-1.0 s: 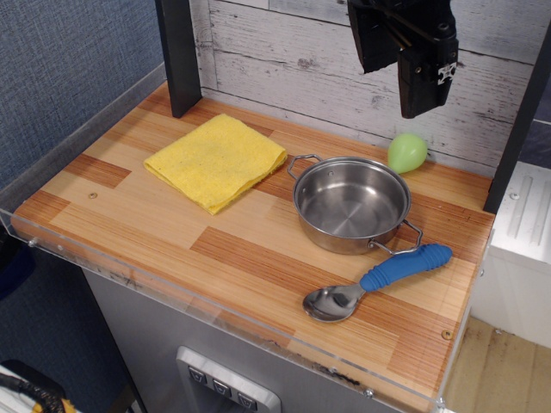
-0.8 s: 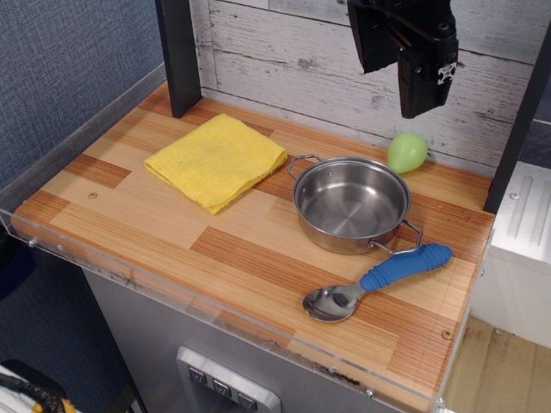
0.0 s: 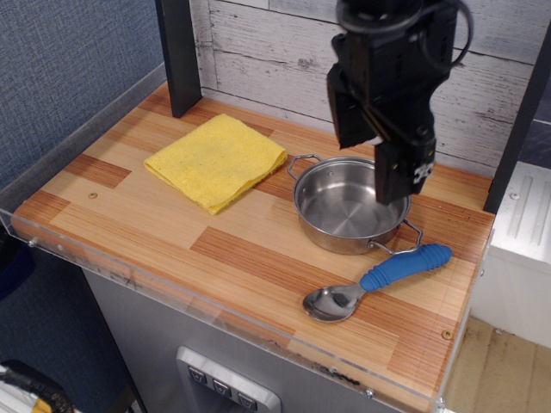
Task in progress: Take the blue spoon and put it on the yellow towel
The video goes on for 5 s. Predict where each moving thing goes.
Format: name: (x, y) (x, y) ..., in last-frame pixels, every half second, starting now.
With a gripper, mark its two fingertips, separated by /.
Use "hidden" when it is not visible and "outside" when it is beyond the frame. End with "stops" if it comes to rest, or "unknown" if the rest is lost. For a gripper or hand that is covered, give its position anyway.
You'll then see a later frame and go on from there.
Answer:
blue-handled spoon: (377, 281) (377, 281) (377, 281) (377, 281) (377, 281) (377, 281) (377, 281) (372, 287) (368, 293) (373, 245) (300, 182)
black robot gripper: (353, 145)/(389, 200) (318, 212)/(357, 272) (289, 257)/(331, 313) (302, 275)/(345, 332) (323, 268)/(365, 324) (345, 268)/(386, 320) (368, 272)/(407, 320) (369, 276)/(397, 314) (371, 280)/(387, 307) (375, 232)/(393, 259) (303, 168)/(322, 193)

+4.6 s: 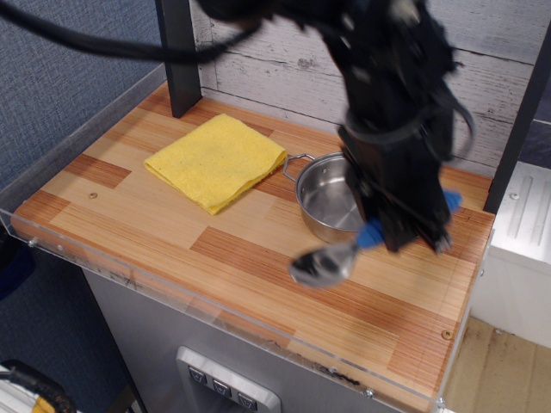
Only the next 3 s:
blue-handled spoon: (374, 236) (282, 168) (221, 133) (208, 148) (195, 162) (195, 174) (200, 181)
black robot gripper: (376, 223)/(394, 250) (285, 154)/(304, 179) (224, 119)/(244, 142) (209, 136)/(230, 154) (194, 153)/(216, 167) (192, 165)/(215, 178) (190, 169)/(223, 184)

